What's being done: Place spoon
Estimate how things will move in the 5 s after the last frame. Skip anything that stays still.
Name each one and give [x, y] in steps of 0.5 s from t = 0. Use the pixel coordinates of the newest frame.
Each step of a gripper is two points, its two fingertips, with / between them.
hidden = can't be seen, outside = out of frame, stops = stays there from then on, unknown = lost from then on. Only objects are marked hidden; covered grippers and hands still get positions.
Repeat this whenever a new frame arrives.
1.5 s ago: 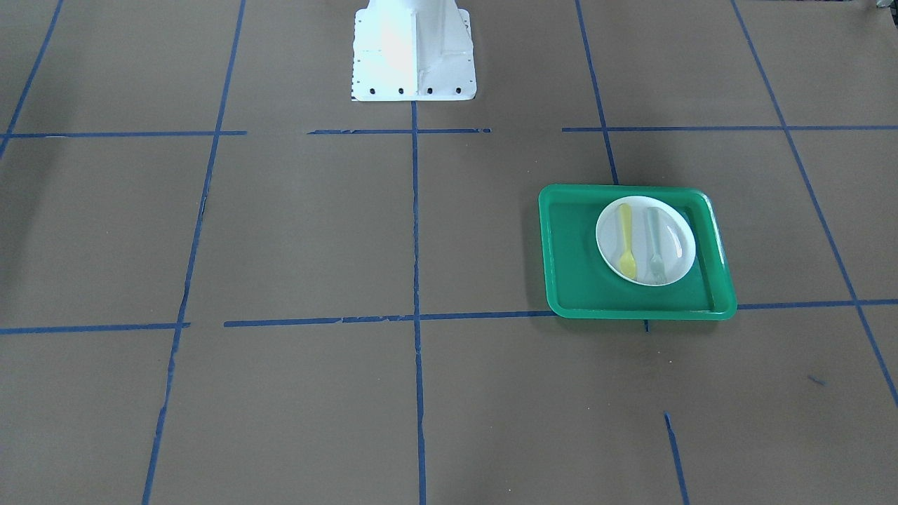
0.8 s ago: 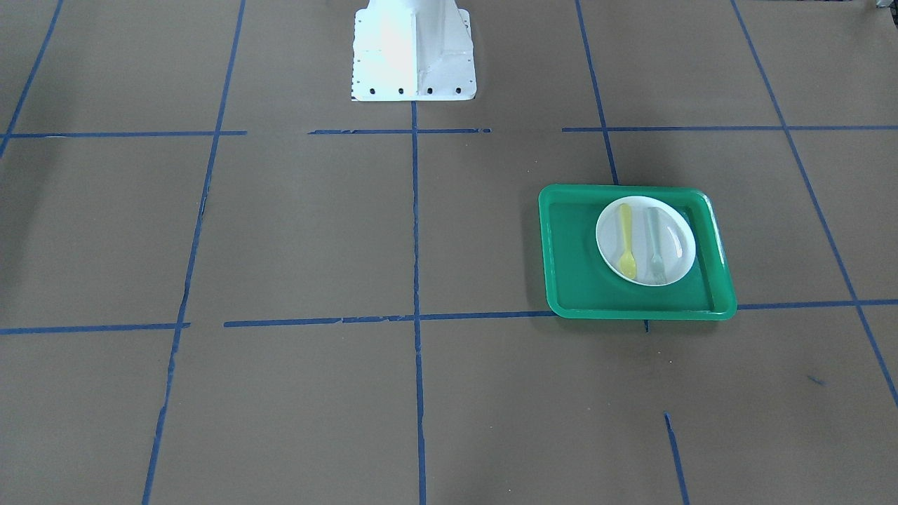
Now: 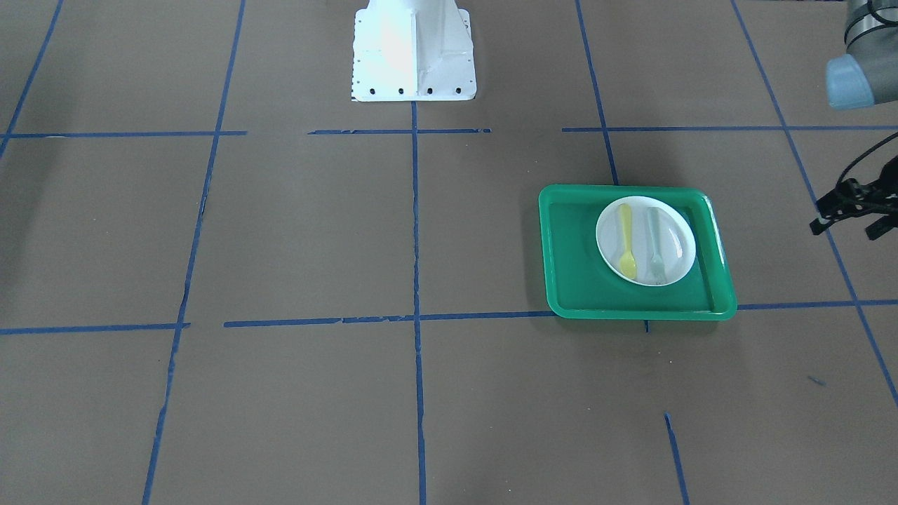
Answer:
yellow plastic spoon: [626, 244] [626, 244] [626, 244] [626, 244] [626, 244] [626, 244] [625, 244] [622, 243] [619, 243] [606, 251] [592, 261]
robot's left gripper: [863, 233]/[811, 229] [745, 242]/[698, 236] [679, 238]/[638, 232] [658, 235]/[624, 230] [651, 233]/[618, 229] [642, 232]/[611, 227] [636, 232]/[615, 229] [627, 230]/[619, 229] [620, 226]/[616, 226] [602, 237]/[597, 237] [588, 247]/[584, 247]

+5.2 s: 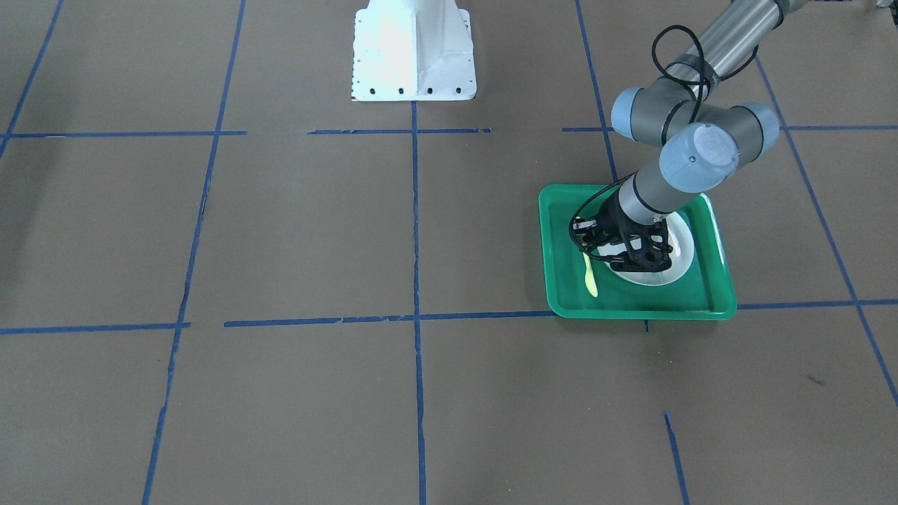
robot's left gripper: [587, 246]/[583, 246] [601, 247]/[581, 247] [683, 261]/[642, 259] [836, 254]/[793, 248] outside outside outside outside outside outside outside

